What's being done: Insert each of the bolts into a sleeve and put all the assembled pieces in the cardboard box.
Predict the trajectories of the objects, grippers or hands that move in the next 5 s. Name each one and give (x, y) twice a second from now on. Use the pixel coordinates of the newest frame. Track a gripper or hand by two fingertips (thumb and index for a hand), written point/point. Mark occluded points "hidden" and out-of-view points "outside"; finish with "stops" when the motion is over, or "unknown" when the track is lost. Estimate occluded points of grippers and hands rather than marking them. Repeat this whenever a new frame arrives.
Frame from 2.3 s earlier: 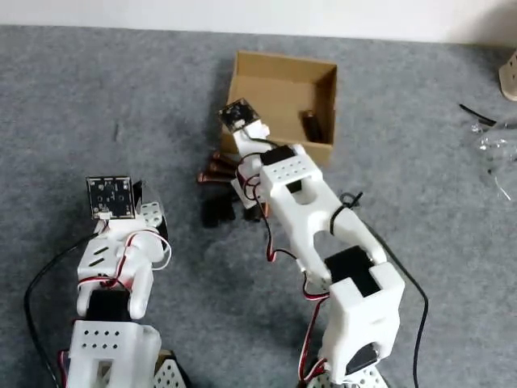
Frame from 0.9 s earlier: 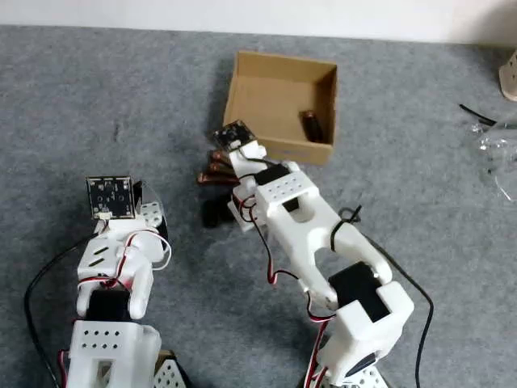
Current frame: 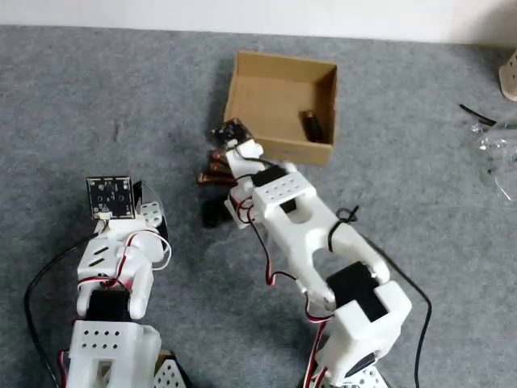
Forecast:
black sleeve: hidden hidden hidden hidden (284, 206) (301, 216) (321, 220) (328, 214) stops
left gripper: (141, 181)/(145, 182) (141, 181)/(145, 182) (141, 181)/(145, 182) (141, 181)/(145, 182) (141, 181)/(145, 182) (141, 181)/(145, 182) (168, 182)/(180, 184) (182, 182)/(199, 181) (206, 176)/(225, 171) (229, 181)/(251, 179) (241, 183)/(264, 183)
right gripper: (243, 213)/(260, 205) (241, 215)/(256, 207) (245, 213)/(260, 205) (250, 212)/(265, 204) (267, 209)/(282, 202) (294, 218)/(310, 213) (312, 221)/(329, 217) (319, 213)/(337, 210) (319, 212)/(338, 209) stops

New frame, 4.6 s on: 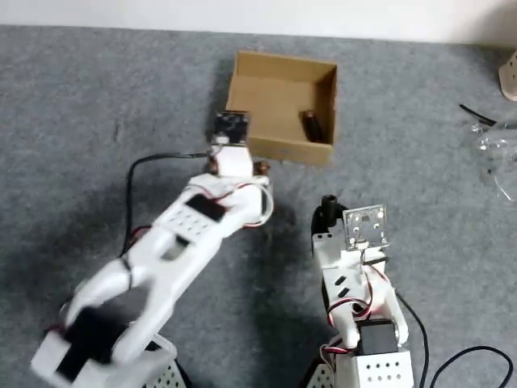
copper bolt: (266, 187) (266, 187) (266, 187) (266, 187) (266, 187) (265, 187) (265, 188) (259, 193) (255, 203) (240, 209) (225, 197)
left gripper: (233, 183)/(255, 181) (243, 184)/(266, 183) (251, 184)/(274, 184) (248, 182)/(271, 182) (250, 181)/(271, 181) (254, 180)/(270, 180) (258, 180)/(269, 180) (254, 185)/(265, 185) (250, 193)/(261, 193) (236, 197)/(246, 197) (220, 193)/(231, 192)

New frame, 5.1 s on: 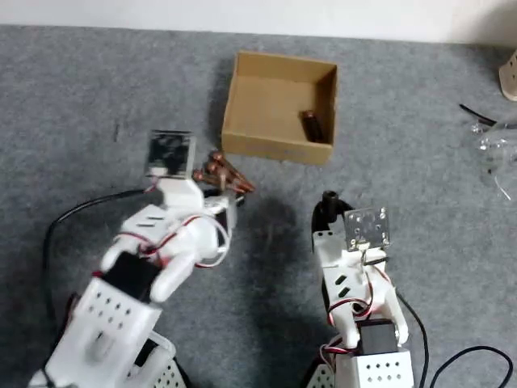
black sleeve: (330, 206) (330, 206) (300, 211) (270, 216) (253, 219) (255, 219) (256, 219) (256, 218) (255, 218) (255, 219) (253, 223)
copper bolt: (222, 194) (177, 175) (189, 172) (202, 169) (216, 173) (235, 189) (238, 189) (237, 186) (234, 185) stops
left gripper: (217, 192)/(228, 191) (171, 172)/(183, 169) (182, 168)/(195, 165) (192, 164)/(207, 160) (206, 167)/(221, 163) (225, 179)/(240, 177) (227, 179)/(242, 177) (225, 176)/(241, 174) (222, 176)/(238, 172) stops
right gripper: (320, 205)/(339, 201) (320, 205)/(339, 201) (290, 211)/(308, 204) (260, 217)/(276, 207) (243, 221)/(258, 208) (244, 221)/(259, 208) (245, 221)/(260, 207) (245, 221)/(260, 207) (245, 220)/(259, 207) (243, 221)/(259, 208) (241, 225)/(256, 212)

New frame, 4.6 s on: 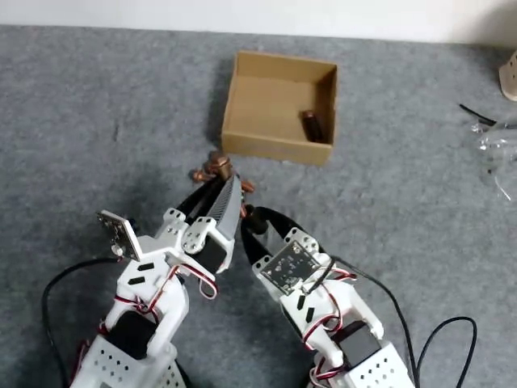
black sleeve: (254, 219) (252, 224) (250, 229) (247, 234) (248, 232) (250, 231) (255, 226) (258, 223) (258, 223) (262, 223) (266, 223)
copper bolt: (232, 186) (232, 186) (232, 187) (233, 188) (232, 187) (234, 188) (241, 195) (245, 199) (253, 211) (260, 217) (267, 221)
left gripper: (220, 177)/(235, 174) (220, 178)/(236, 174) (221, 178)/(236, 175) (221, 179)/(237, 175) (220, 177)/(235, 174) (222, 179)/(237, 177) (228, 184)/(243, 181) (232, 188)/(247, 185) (240, 201)/(255, 199) (223, 195)/(245, 191) (199, 184)/(231, 177)
right gripper: (243, 221)/(258, 209) (241, 226)/(255, 213) (238, 231)/(252, 217) (236, 237)/(249, 221) (236, 235)/(249, 219) (238, 234)/(251, 218) (244, 228)/(258, 213) (246, 226)/(261, 211) (246, 226)/(262, 211) (250, 224)/(266, 210) (254, 223)/(271, 209)

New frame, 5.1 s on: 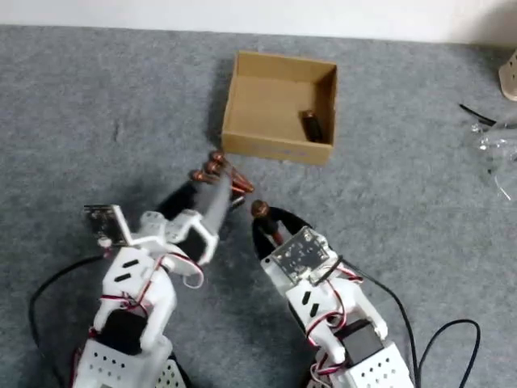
black sleeve: (267, 223) (277, 216) (288, 209) (297, 216) (300, 218) (300, 219) (300, 219) hidden hidden hidden hidden
copper bolt: (268, 222) (278, 216) (288, 210) (298, 216) (301, 218) (300, 219) (300, 219) hidden hidden hidden hidden
left gripper: (194, 182)/(228, 175) (164, 187)/(183, 184) (133, 192)/(139, 193) stops
right gripper: (255, 222)/(272, 209) (266, 215)/(283, 202) (276, 207)/(294, 196) (287, 213)/(304, 205) (291, 215)/(308, 209) (290, 216)/(308, 209) (291, 199)/(309, 191) (294, 154)/(311, 147) (296, 109)/(313, 103) (296, 94)/(312, 89) (294, 100)/(310, 95)

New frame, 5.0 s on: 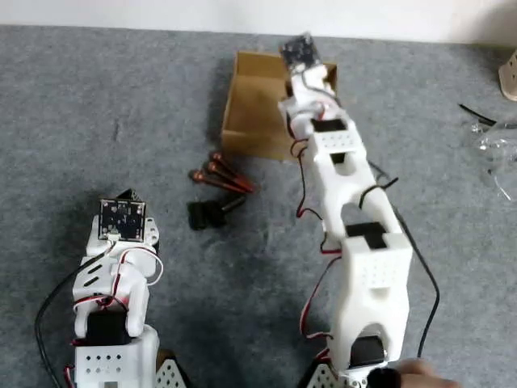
right gripper: (294, 100)/(310, 95) (298, 109)/(314, 105) (299, 115)/(318, 110) (298, 114)/(322, 108) (281, 134)/(304, 125) (241, 189)/(262, 174) (224, 212)/(243, 195) (221, 214)/(240, 197) (218, 215)/(238, 198) (219, 211)/(239, 195) (220, 206)/(239, 191)
human hand: (402, 382)/(397, 366) (396, 382)/(378, 371) (393, 382)/(366, 374) outside outside outside outside outside outside outside outside

